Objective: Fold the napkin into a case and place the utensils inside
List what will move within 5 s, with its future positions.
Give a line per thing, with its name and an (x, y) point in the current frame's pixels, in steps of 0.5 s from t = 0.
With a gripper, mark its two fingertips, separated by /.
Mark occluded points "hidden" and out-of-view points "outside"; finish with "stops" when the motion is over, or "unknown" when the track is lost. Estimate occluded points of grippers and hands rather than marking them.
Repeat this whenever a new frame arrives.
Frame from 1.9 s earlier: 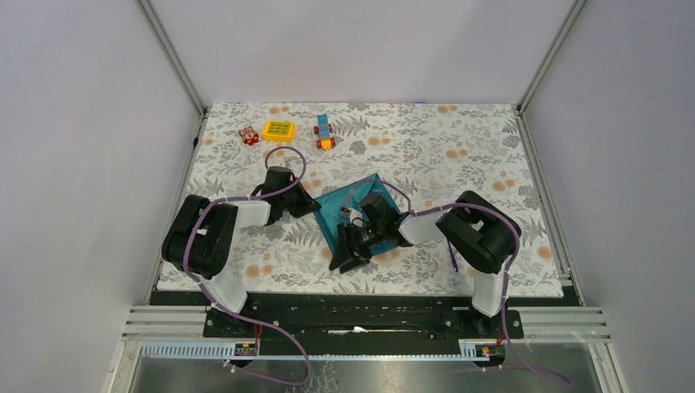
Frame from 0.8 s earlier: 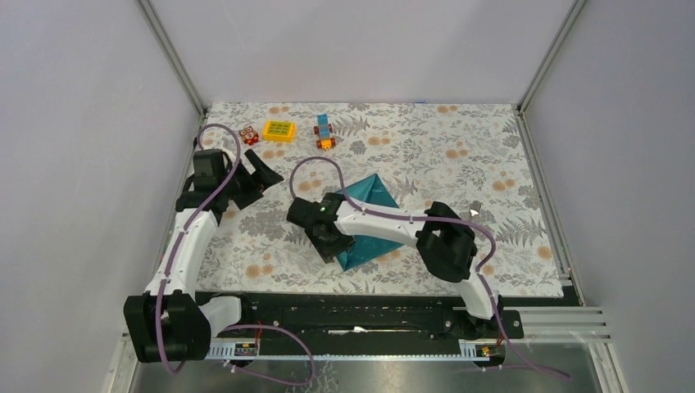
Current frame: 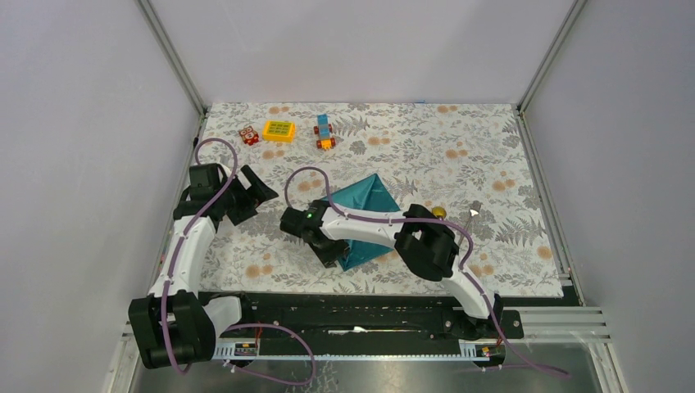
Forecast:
teal cloth napkin: (362, 221) (361, 220) (362, 218) (364, 217) (365, 217) (365, 217) (330, 224) (294, 232) (292, 236) (301, 237) (302, 237)
robot's left gripper: (257, 211)/(276, 194) (259, 212)/(278, 196) (287, 230)/(300, 210) (310, 227)/(316, 211) (319, 217)/(322, 208) (321, 212)/(321, 212) (261, 197)/(261, 197) (262, 184)/(262, 184) (325, 207)/(327, 207) (326, 205)/(345, 202) (333, 265)/(341, 266)
robot's right gripper: (337, 264)/(345, 258) (341, 263)/(343, 261) (344, 256)/(344, 256) (341, 248)/(341, 248) (341, 246)/(341, 246) (341, 248)/(341, 248) (281, 247)/(281, 247) (262, 249)/(262, 249) (332, 260)/(332, 260) (343, 263)/(349, 265) (344, 265)/(347, 267)

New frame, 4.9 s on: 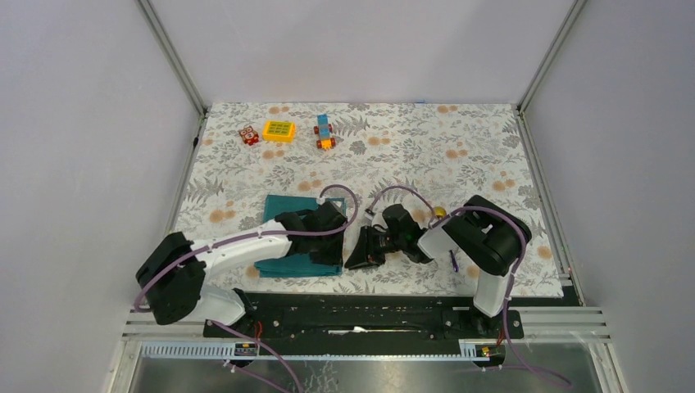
teal cloth napkin: (302, 237) (302, 237) (302, 238) (302, 238) (303, 238) (311, 239) (334, 241) (357, 239) (367, 238) stops
robot's left gripper: (333, 263)/(341, 263) (330, 267)/(337, 268) (336, 268)/(337, 268) (334, 269)/(342, 271) (327, 244)/(340, 244) (310, 233)/(323, 231) (309, 225)/(323, 222) (306, 222)/(316, 215) (317, 223)/(323, 219) (325, 226)/(329, 224) (320, 232)/(322, 231)
robot's right gripper: (345, 265)/(348, 267) (340, 269)/(343, 270) (340, 272)/(340, 272) (342, 273)/(343, 274) (341, 273)/(347, 274) (342, 272)/(342, 272) (385, 256)/(385, 256) (419, 240)/(419, 240) (402, 220)/(421, 214) (351, 187)/(361, 188) (356, 187)/(361, 190)

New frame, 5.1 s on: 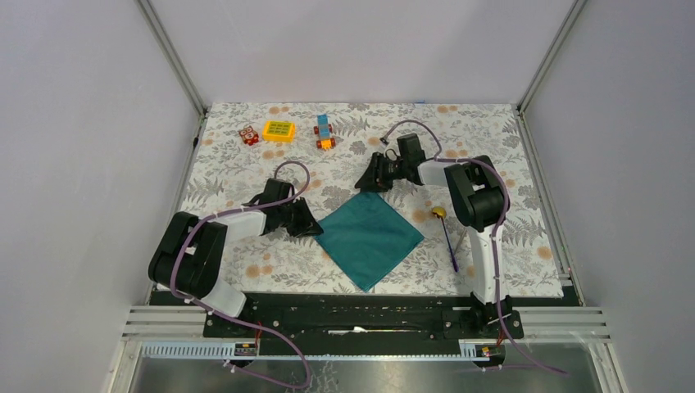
robot's left gripper: (320, 232)/(322, 231) (318, 223)/(323, 220) (271, 205)/(284, 195) (271, 218)/(284, 207) (272, 218)/(284, 208) (274, 221)/(287, 210) (297, 248)/(309, 232) (313, 246)/(322, 230) (315, 242)/(324, 226) (317, 235)/(321, 229) (311, 233)/(311, 233)
robot's right gripper: (355, 187)/(360, 190) (360, 183)/(384, 181) (363, 280)/(378, 265) (358, 285)/(367, 276) (357, 286)/(363, 280) (363, 280)/(363, 280) (358, 279)/(358, 279) (363, 273)/(363, 273) (366, 265)/(366, 265) (367, 267)/(367, 267) (362, 269)/(362, 269)

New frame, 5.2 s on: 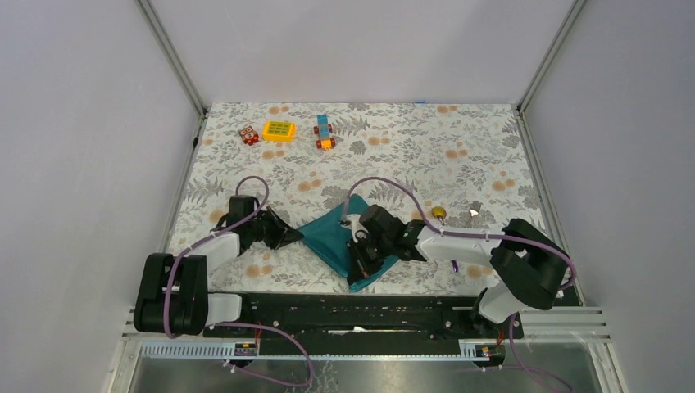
robot's left gripper: (301, 235)/(301, 235) (305, 224)/(305, 224) (323, 219)/(323, 219) (333, 214)/(333, 214) (335, 213)/(335, 213) (335, 210)/(335, 210) (336, 209)/(336, 209) (336, 210)/(338, 208) (332, 203)/(353, 186) (332, 211)/(333, 210) (338, 210)/(338, 210)
robot's right gripper: (349, 281)/(349, 281) (353, 277)/(353, 277) (365, 274)/(365, 274) (372, 271)/(372, 271) (376, 266)/(376, 266) (372, 258)/(387, 253) (350, 228)/(360, 222) (350, 228)/(350, 228) stops

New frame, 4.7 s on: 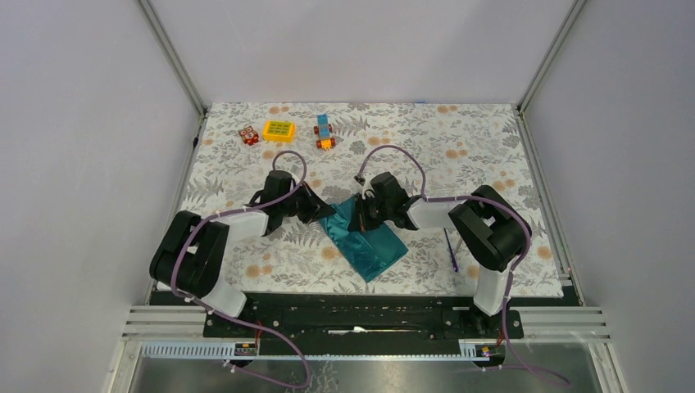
robot's left gripper: (335, 210)/(335, 210) (338, 211)/(338, 211) (338, 212)/(338, 212) (338, 212)/(338, 212) (340, 212)/(340, 212) (340, 213)/(340, 213) (338, 208)/(345, 200) (327, 206)/(334, 199) (317, 220)/(325, 212) (319, 223)/(326, 216) (330, 213)/(334, 207)
robot's right gripper: (350, 228)/(350, 228) (349, 227)/(349, 227) (328, 224)/(341, 220) (325, 242)/(333, 240) (339, 257)/(346, 255) (360, 277)/(369, 274) (352, 258)/(365, 257) (335, 231)/(342, 231) (326, 212)/(335, 212) (329, 210)/(342, 211) (367, 236)/(375, 235)

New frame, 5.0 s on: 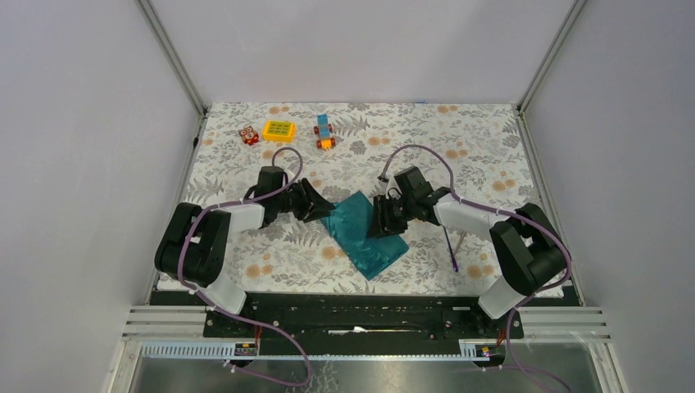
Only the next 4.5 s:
robot's left gripper: (330, 212)/(334, 207) (334, 211)/(336, 208) (336, 210)/(338, 208) (332, 212)/(337, 207) (325, 193)/(337, 184) (314, 218)/(327, 210) (316, 237)/(320, 234) (336, 211)/(338, 209) (312, 211)/(321, 205) (340, 234)/(348, 231)
robot's right gripper: (367, 236)/(375, 236) (339, 237)/(346, 238) (321, 221)/(323, 222) (326, 229)/(332, 230) (360, 241)/(371, 239) (378, 258)/(379, 258) (375, 258)/(375, 258) (368, 256)/(369, 255) (347, 247)/(358, 246) (382, 242)/(394, 242)

